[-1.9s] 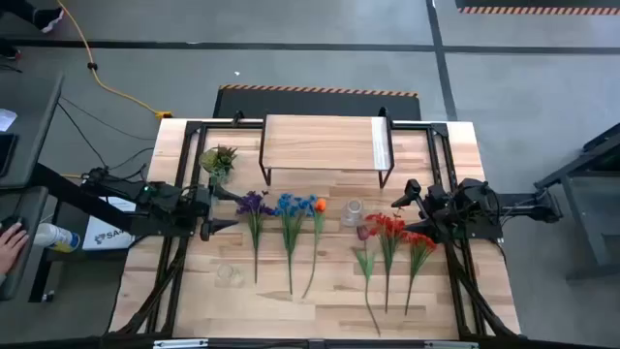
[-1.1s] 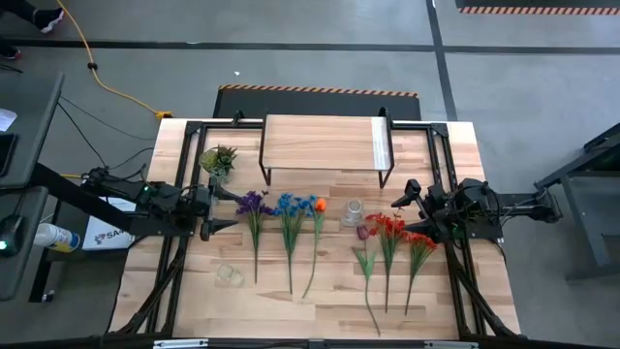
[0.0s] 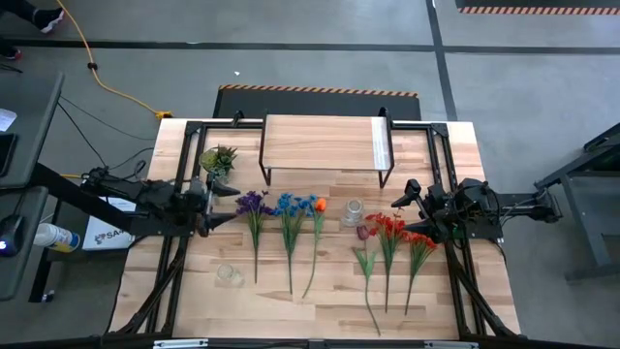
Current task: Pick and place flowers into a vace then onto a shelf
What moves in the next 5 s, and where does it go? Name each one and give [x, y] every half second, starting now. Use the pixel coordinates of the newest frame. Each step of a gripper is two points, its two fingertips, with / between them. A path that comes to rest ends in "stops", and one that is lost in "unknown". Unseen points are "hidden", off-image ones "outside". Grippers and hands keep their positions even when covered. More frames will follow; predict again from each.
robot's left gripper: [240, 193]/[235, 216] [236, 183]/[227, 195] [228, 168]/[218, 178] [209, 152]/[194, 165] [211, 148]/[202, 166] [215, 147]/[209, 166] [210, 142]/[203, 162] [202, 139]/[197, 160] [201, 145]/[200, 166] stops
robot's right gripper: [402, 227]/[390, 207] [398, 221]/[390, 198] [429, 180]/[416, 163] [468, 164]/[449, 146] [481, 158]/[464, 137] [464, 152]/[453, 133] [494, 163]/[475, 134] [423, 163]/[409, 134] [396, 178]/[400, 160] [398, 213]/[410, 197] [379, 261]/[393, 248]

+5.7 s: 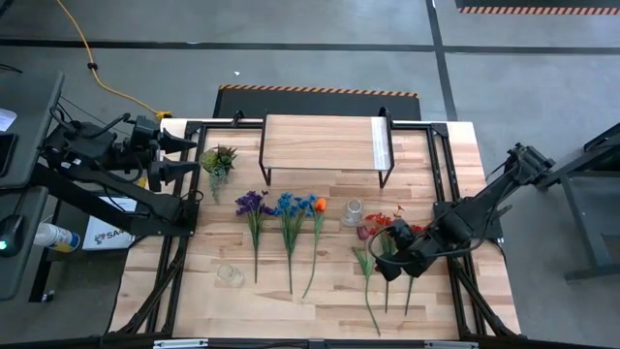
dark red tulip: [366, 271] [366, 271] [366, 271] [366, 271] [366, 271] [366, 271] [366, 271] [366, 271] [365, 272] [362, 276] [351, 287]
robot's right gripper: [377, 269]/[393, 259] [366, 274]/[384, 264] [361, 280]/[379, 270] [359, 278]/[378, 268] [356, 272]/[375, 263] [357, 274]/[376, 267] [359, 272]/[375, 267] [360, 272]/[373, 268] [362, 273]/[368, 271] [364, 278]/[365, 277] [354, 292]/[354, 292]

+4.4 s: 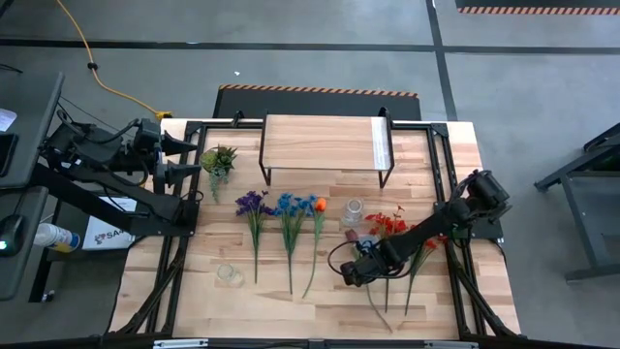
dark red tulip: [364, 273] [353, 284] [334, 258] [309, 207] [283, 176] [270, 179] [268, 172] stops
robot's left gripper: [199, 148]/[204, 169] [199, 149]/[204, 170] [200, 152]/[204, 174] [217, 165]/[221, 189] [252, 172]/[248, 203] [262, 169]/[264, 200] [271, 173]/[278, 203] [272, 171]/[279, 200] [272, 168]/[280, 195] [274, 175]/[277, 188] [276, 182]/[277, 185]
robot's right gripper: [363, 274]/[364, 274] [358, 292]/[359, 292] [322, 247]/[322, 247] [303, 186]/[303, 186] [276, 179]/[276, 179] [268, 188]/[268, 188] [267, 181]/[267, 181] stops

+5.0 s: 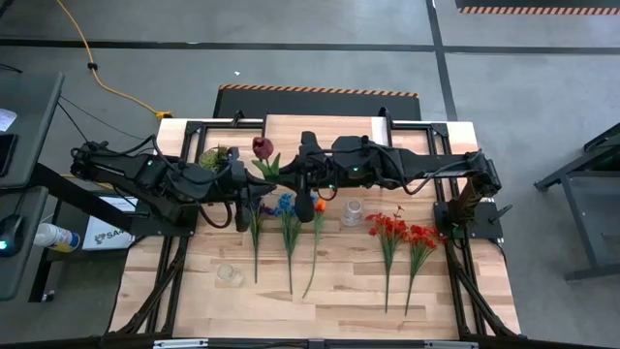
dark red tulip: [268, 169] [269, 174] [267, 172] [265, 168] [263, 165] [248, 157] [239, 173] [232, 196] [222, 212] [215, 227] [221, 235]
robot's left gripper: [276, 182]/[277, 185] [276, 181]/[277, 183] [276, 181]/[277, 183] [274, 180]/[275, 182] [266, 175]/[267, 177] [257, 174]/[257, 176] [252, 195]/[252, 197] [239, 225]/[239, 227] [225, 237]/[225, 239] [220, 248]/[220, 250] [223, 255]/[224, 257]
robot's right gripper: [267, 180]/[267, 179] [267, 182]/[268, 178] [267, 186]/[268, 176] [268, 188]/[270, 173] [275, 184]/[279, 165] [307, 191]/[311, 174] [319, 191]/[324, 174] stops

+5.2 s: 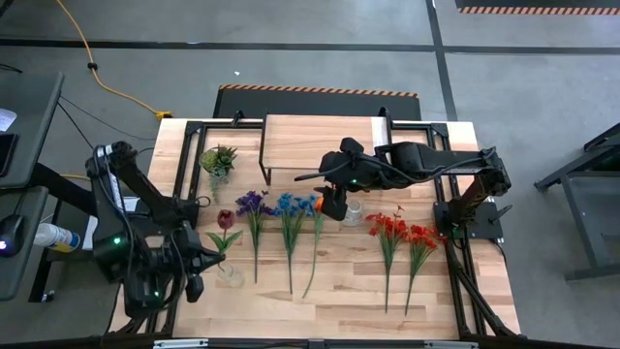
dark red tulip: [224, 238] [227, 245] [229, 248] [229, 249] [229, 249] [229, 249] [229, 249] [229, 249] [229, 249] [237, 255] [235, 253]

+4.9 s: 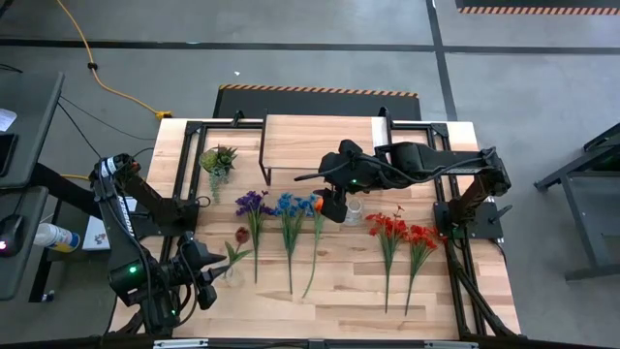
robot's left gripper: [225, 257]/[230, 268] [219, 265]/[223, 275] [208, 277]/[213, 286] [204, 279]/[210, 288] [202, 279]/[209, 287] [189, 287]/[195, 295] [163, 297]/[169, 306] [163, 294]/[169, 303] stops
robot's right gripper: [315, 192]/[320, 175] [315, 196]/[320, 179] [323, 222]/[324, 205] [339, 250]/[340, 232] [347, 259]/[354, 243] [333, 274]/[344, 261] [296, 284]/[308, 274] [298, 285]/[310, 275] [362, 288]/[376, 279] [378, 298]/[393, 290] [373, 306]/[388, 298]

